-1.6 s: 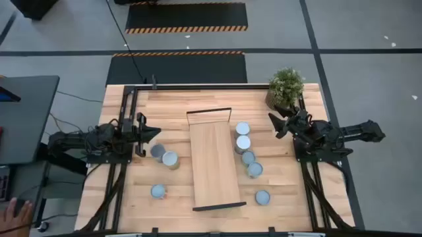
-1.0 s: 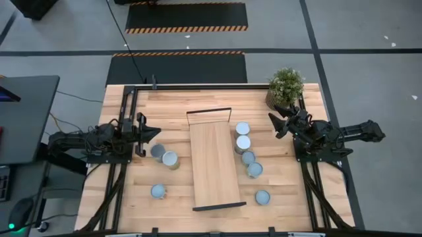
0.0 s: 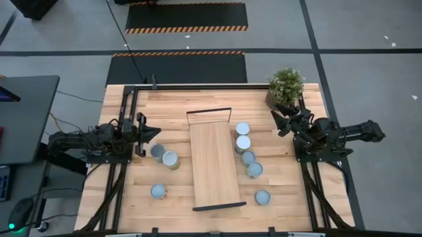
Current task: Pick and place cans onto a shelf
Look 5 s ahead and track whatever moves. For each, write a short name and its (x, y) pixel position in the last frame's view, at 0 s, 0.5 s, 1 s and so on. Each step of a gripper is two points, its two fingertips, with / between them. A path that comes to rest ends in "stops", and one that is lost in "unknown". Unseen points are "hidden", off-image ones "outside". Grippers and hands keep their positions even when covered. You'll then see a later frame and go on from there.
robot's left gripper: (160, 129)/(160, 130) (159, 128)/(159, 129) (158, 128)/(158, 128) (154, 123)/(154, 124) (153, 118)/(153, 119) stops
robot's right gripper: (271, 110)/(276, 103) (277, 108)/(278, 102) (275, 112)/(276, 104) (269, 120)/(271, 109) (253, 122)/(259, 112) (241, 128)/(249, 115) (236, 129)/(245, 115) (234, 130)/(243, 116) (237, 134)/(246, 122) (240, 133)/(248, 123) (237, 130)/(245, 118)

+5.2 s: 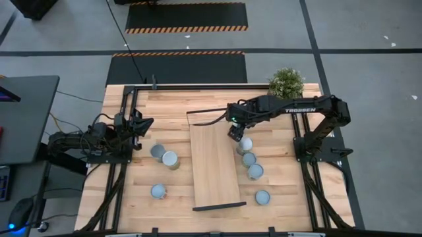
can with yellow-green label: (238, 128) (229, 133) (227, 134) (225, 135) hidden hidden hidden (225, 134) stops
robot's right gripper: (233, 131)/(241, 119) (223, 140)/(230, 127) (220, 138)/(227, 126) (215, 136)/(223, 122) (221, 148)/(218, 131) (222, 145)/(216, 129) (218, 148)/(212, 132) (224, 142)/(217, 127) (225, 142)/(220, 127) stops

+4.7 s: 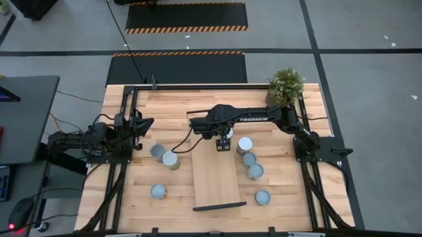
robot's right gripper: (223, 141)/(223, 127) (221, 141)/(221, 126) (220, 142)/(219, 126) (218, 142)/(217, 125) (228, 141)/(227, 126) (229, 139)/(230, 123) (225, 136)/(226, 120) (227, 139)/(229, 123) (238, 150)/(244, 135) (239, 145)/(248, 132) (244, 148)/(254, 135)

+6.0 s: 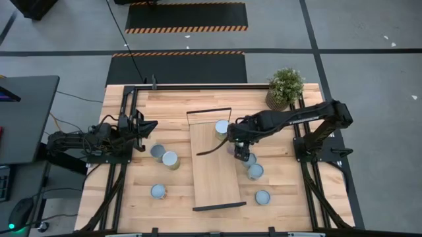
can with purple label: (235, 146) (221, 149) (206, 151) (203, 149) (203, 146) hidden hidden hidden hidden (205, 131) (205, 131)
robot's right gripper: (237, 150)/(241, 136) (221, 164)/(221, 148) (209, 157)/(205, 142) (211, 158)/(205, 143) (211, 150)/(205, 134) (207, 151)/(201, 134) (199, 143)/(195, 126) (198, 137)/(195, 120) (199, 142)/(194, 125) (221, 157)/(223, 138) (231, 154)/(233, 135)

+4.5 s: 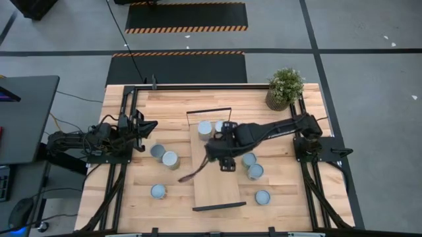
robot's left gripper: (157, 122)/(157, 123) (158, 122)/(158, 123) (157, 125)/(157, 126) (156, 111)/(160, 118) (159, 114)/(163, 122) (160, 143)/(162, 150) (147, 163)/(151, 167) (141, 174)/(146, 180) (138, 166)/(146, 177) (143, 159)/(149, 171) (141, 156)/(143, 169)
robot's right gripper: (223, 157)/(224, 138) (232, 153)/(234, 135) (235, 153)/(238, 135) (231, 142)/(232, 125) (228, 142)/(226, 125) (232, 138)/(231, 120) stops

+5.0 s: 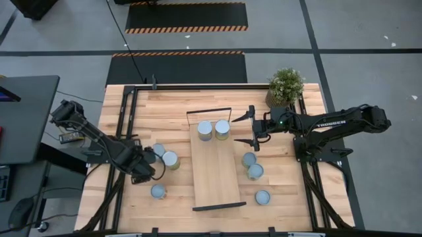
can with dark label: (158, 153) (158, 153) (159, 153) (161, 152) (163, 152) (164, 152) (165, 151) (165, 151) (167, 150) (170, 147) (174, 140)
robot's left gripper: (141, 156)/(143, 169) (144, 151)/(146, 164) (152, 146)/(153, 159) (159, 146)/(160, 159) (161, 147)/(162, 160) (161, 143)/(163, 157) (160, 142)/(163, 159) (161, 144)/(165, 160) (166, 143)/(169, 158) (166, 138)/(170, 151) (174, 130)/(177, 144)

